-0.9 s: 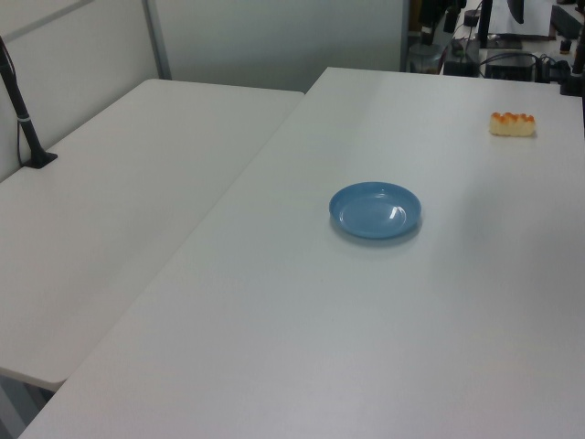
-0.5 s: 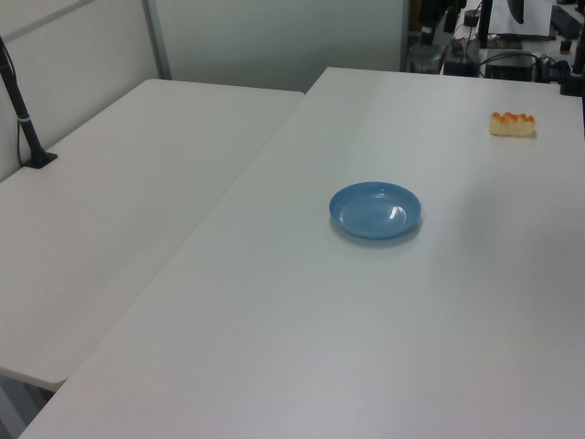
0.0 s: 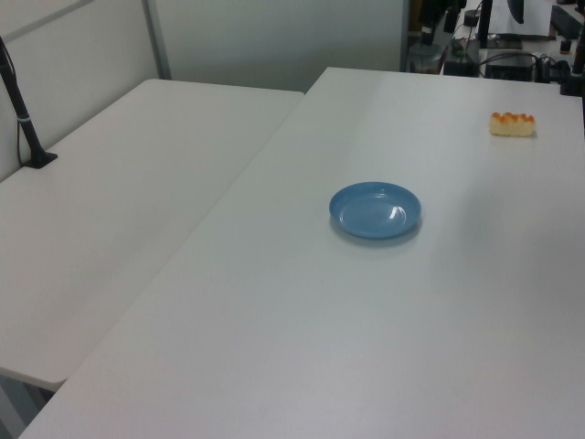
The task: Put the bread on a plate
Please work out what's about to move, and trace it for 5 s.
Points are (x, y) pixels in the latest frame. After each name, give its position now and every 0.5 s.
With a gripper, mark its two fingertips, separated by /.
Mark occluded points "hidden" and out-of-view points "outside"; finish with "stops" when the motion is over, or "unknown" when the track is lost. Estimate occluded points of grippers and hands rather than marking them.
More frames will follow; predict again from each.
yellow bread with orange top: (512, 124) (512, 124) (512, 124) (512, 124) (512, 124) (512, 124) (512, 124) (512, 124) (512, 124) (512, 123) (484, 114)
robot gripper: (426, 43)/(449, 31) (426, 43)/(449, 31) (426, 43)/(449, 31) (426, 44)/(449, 32) (439, 48)/(457, 34) (481, 66)/(488, 50) (508, 83)/(511, 64) (519, 106)/(522, 87) (517, 123)/(519, 105) (516, 128)/(518, 119) (487, 118)/(489, 111)

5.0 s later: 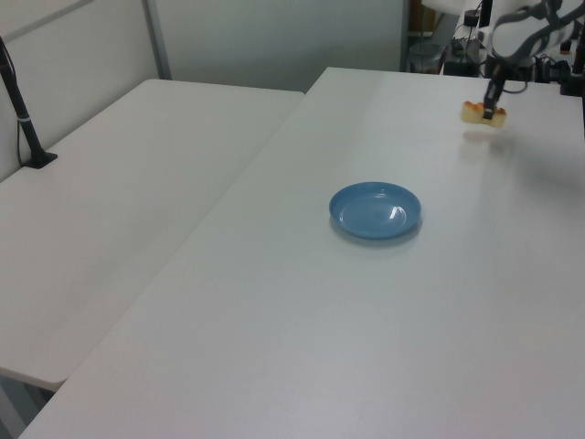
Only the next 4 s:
yellow bread with orange top: (484, 114) (442, 80) (406, 98) (373, 163) (369, 198) (372, 204) stops
robot gripper: (487, 118)/(489, 111) (446, 84)/(449, 77) (408, 101)/(412, 93) (376, 166)/(380, 158) (373, 201)/(377, 192) (368, 200)/(384, 183) (384, 152)/(408, 132) (433, 60)/(457, 43) (454, 18)/(471, 7)

